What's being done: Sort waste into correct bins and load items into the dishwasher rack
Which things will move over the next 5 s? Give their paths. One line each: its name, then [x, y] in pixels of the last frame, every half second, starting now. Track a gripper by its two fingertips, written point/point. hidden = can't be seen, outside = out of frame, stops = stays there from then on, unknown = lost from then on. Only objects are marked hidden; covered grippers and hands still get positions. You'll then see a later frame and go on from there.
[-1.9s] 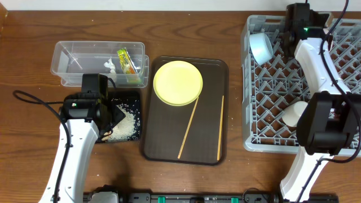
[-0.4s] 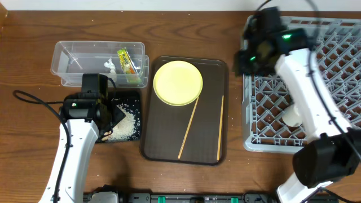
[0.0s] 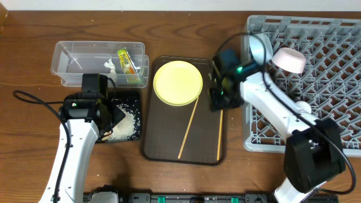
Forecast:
wooden chopstick: [221, 128] [219, 128] [217, 126] [241, 107] [260, 92] hidden hidden hidden hidden hidden hidden
wooden chopstick: [188, 127] [189, 127] [189, 127] [189, 127] [189, 127] [189, 127] [189, 127] [192, 128] [202, 125] [223, 116] [245, 107]
robot's right gripper: [210, 109]/[222, 108] [213, 130]/[221, 129] [216, 124]/[216, 124] [243, 80]/[243, 80] [259, 92]/[259, 92] [254, 80]/[261, 80] [201, 86]/[213, 83] [187, 122]/[198, 120] [199, 121]/[200, 120] [225, 91]/[225, 91] [266, 80]/[266, 80]

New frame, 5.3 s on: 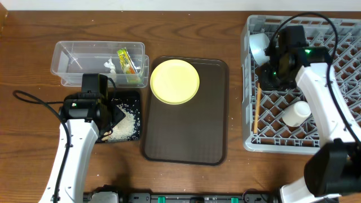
yellow plate: [175, 82] [175, 82] [175, 82] [175, 82] [175, 82] [175, 82] [185, 93] [191, 99] [190, 98] [190, 98] [205, 77]
robot's left gripper: [102, 129]/[115, 116] [100, 130]/[118, 115] [128, 96]/[148, 88] [156, 73]/[178, 71] [180, 86]/[199, 91] [187, 96]/[197, 99] [209, 107]/[219, 111] [184, 83]/[201, 87] [106, 98]/[128, 86] [96, 104]/[117, 89] [96, 104]/[117, 89]
robot's right gripper: [262, 85]/[267, 85] [272, 81]/[284, 83] [280, 77]/[294, 81] [279, 77]/[293, 81] [279, 77]/[293, 81] [279, 77]/[293, 81] [279, 77]/[293, 81] [275, 70]/[289, 72] [217, 71]/[232, 65] [206, 95]/[218, 92] [212, 95]/[212, 95]

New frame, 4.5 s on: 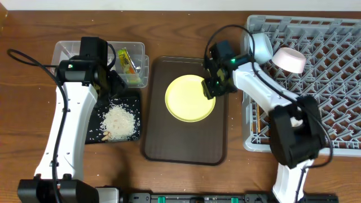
yellow plate: [190, 98] [205, 77] [229, 59] [283, 63] [286, 79] [280, 80] [279, 86] [279, 88] [281, 88] [281, 84] [281, 84]
robot's left gripper: [96, 104]/[117, 89] [96, 104]/[117, 89] [96, 104]/[117, 89] [96, 104]/[117, 89] [96, 104]/[117, 89] [96, 105]/[117, 89] [96, 105]/[117, 89] [95, 106]/[118, 91] [91, 123]/[120, 112] [95, 141]/[124, 130] [89, 138]/[119, 127]
robot's right gripper: [206, 95]/[218, 92] [212, 95]/[212, 95] [265, 44]/[265, 44] [322, 67]/[322, 67] [319, 79]/[319, 79] [310, 76]/[310, 76] [276, 73]/[300, 79] [267, 78]/[297, 86] [264, 92]/[294, 99] [264, 114]/[294, 119] [268, 122]/[300, 125]

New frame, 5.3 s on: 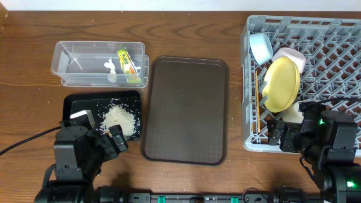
robot's left gripper: [89, 138]/[119, 127] [89, 138]/[119, 127] [89, 138]/[119, 127] [89, 138]/[120, 127] [89, 138]/[120, 127] [89, 138]/[120, 127] [89, 138]/[120, 127] [86, 146]/[116, 136] [90, 119]/[119, 113] [96, 117]/[126, 114] [96, 117]/[126, 114]
robot's right gripper: [268, 122]/[300, 126] [272, 129]/[306, 132] [269, 120]/[304, 117] [269, 113]/[302, 112] [263, 116]/[294, 114] stops

